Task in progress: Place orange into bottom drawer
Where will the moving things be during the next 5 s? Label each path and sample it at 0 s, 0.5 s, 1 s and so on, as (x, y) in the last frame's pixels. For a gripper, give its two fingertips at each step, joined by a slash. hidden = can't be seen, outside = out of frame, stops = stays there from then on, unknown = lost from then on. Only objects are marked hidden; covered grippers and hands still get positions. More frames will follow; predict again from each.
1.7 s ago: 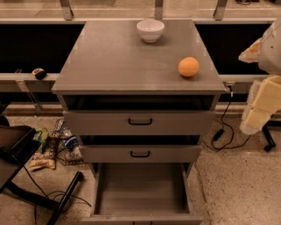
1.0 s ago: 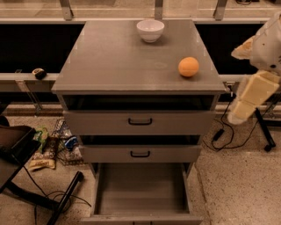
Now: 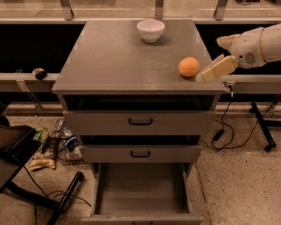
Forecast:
orange: (188, 67) (188, 67) (188, 67) (188, 67) (188, 67) (190, 64) (198, 57) (210, 47) (228, 71) (239, 111) (238, 135)
robot gripper: (198, 79)/(217, 40) (189, 79)/(209, 45) (180, 79)/(200, 49) (179, 74)/(195, 51) (178, 70)/(189, 54) (180, 65)/(188, 53) (186, 58)/(195, 45) (197, 49)/(207, 33) (211, 72)/(225, 54) (222, 111)/(238, 94) (225, 132)/(238, 120)

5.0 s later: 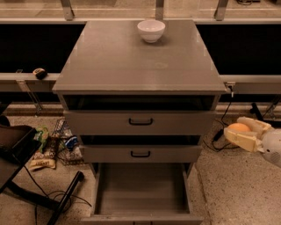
orange: (238, 135) (236, 137) (217, 152) (191, 176) (178, 187) (172, 188) (169, 188) (161, 186) (156, 186) (153, 186) (151, 186)
robot gripper: (225, 132)/(238, 120) (223, 134)/(236, 122) (205, 150)/(216, 138) (180, 174)/(190, 163) (168, 184)/(178, 176) (163, 185)/(172, 179) (160, 185)/(169, 179) (154, 183)/(161, 178) (149, 183)/(156, 179) (146, 183)/(153, 179) (145, 184)/(152, 179)

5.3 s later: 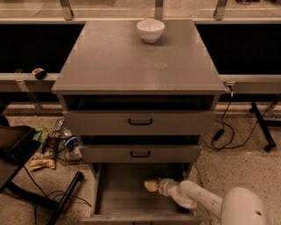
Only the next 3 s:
robot gripper: (145, 184)/(152, 179) (142, 186)/(155, 178) (140, 190)/(160, 177) (144, 195)/(164, 179) (155, 206)/(173, 181) (159, 214)/(179, 184) (154, 220)/(178, 187)

